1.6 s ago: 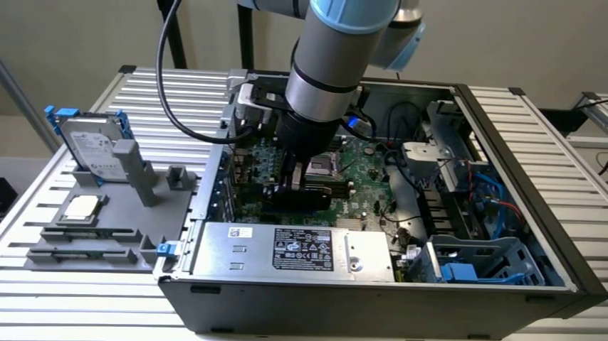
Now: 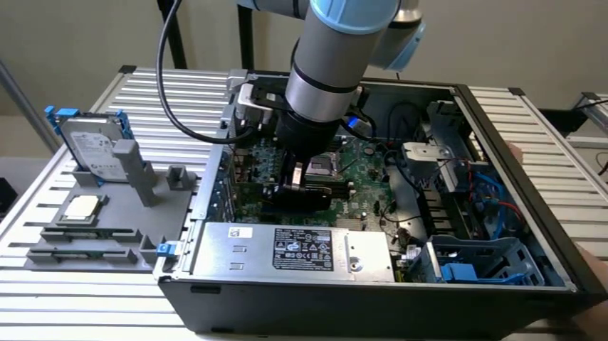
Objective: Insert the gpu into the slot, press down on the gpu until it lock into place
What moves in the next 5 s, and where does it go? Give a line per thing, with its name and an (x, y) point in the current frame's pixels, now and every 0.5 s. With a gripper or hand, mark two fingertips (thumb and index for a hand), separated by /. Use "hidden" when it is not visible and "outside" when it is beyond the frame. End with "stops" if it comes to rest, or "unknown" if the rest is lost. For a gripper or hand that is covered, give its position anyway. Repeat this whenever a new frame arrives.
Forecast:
human hand on the right: (575, 246)/(574, 316) outside outside (570, 237)/(558, 324) outside outside outside outside outside outside outside

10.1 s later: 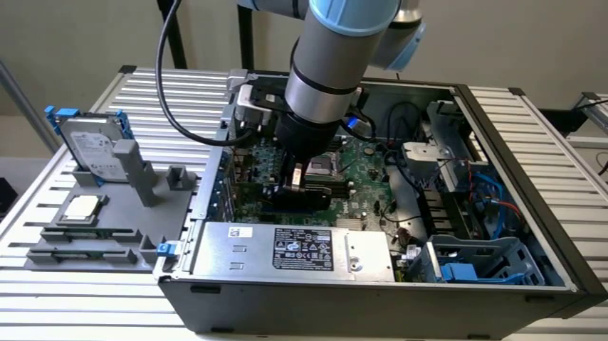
gripper: (283, 188)/(282, 196) (283, 188)/(282, 196) (283, 188)/(282, 196) (283, 188)/(282, 196) (283, 188)/(282, 196) (282, 187)/(282, 197) (283, 185)/(282, 197) (283, 182)/(282, 194) (283, 177)/(282, 189) stops

